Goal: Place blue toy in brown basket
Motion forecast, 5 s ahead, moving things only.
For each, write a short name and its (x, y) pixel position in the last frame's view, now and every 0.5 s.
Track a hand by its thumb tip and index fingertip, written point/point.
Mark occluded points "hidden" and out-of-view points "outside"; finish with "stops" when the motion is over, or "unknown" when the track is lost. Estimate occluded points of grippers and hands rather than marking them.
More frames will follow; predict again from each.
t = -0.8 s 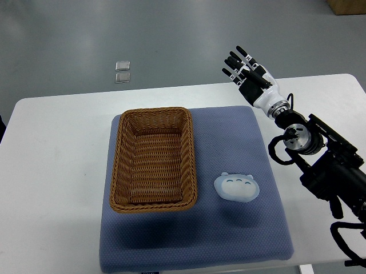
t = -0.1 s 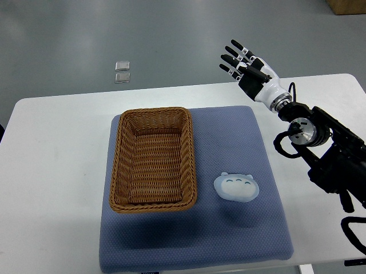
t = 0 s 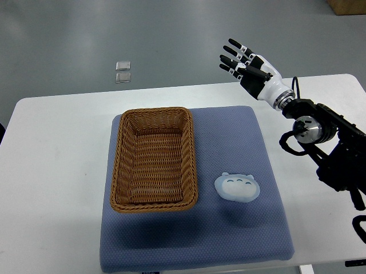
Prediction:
light blue plush toy: (237, 188) (237, 188) (237, 188) (237, 188) (237, 188) (236, 181) (233, 165) (230, 149) (191, 129) (136, 136) (159, 152)
five-fingered robot hand: (239, 70)/(230, 41) (240, 108)/(225, 74) (250, 151)/(224, 120) (254, 183)/(224, 152) (251, 194)/(224, 164) (246, 192)/(222, 163) (240, 173)/(222, 147) (234, 155)/(223, 130) (194, 135)/(185, 111) (138, 141)/(130, 117) (160, 157)/(154, 136)

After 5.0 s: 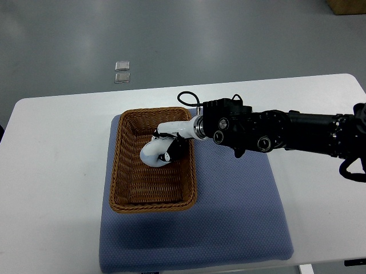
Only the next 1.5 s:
five-fingered robot hand: (160, 158)/(154, 136) (166, 164)/(148, 141) (160, 160)/(141, 135) (160, 117)/(147, 90)

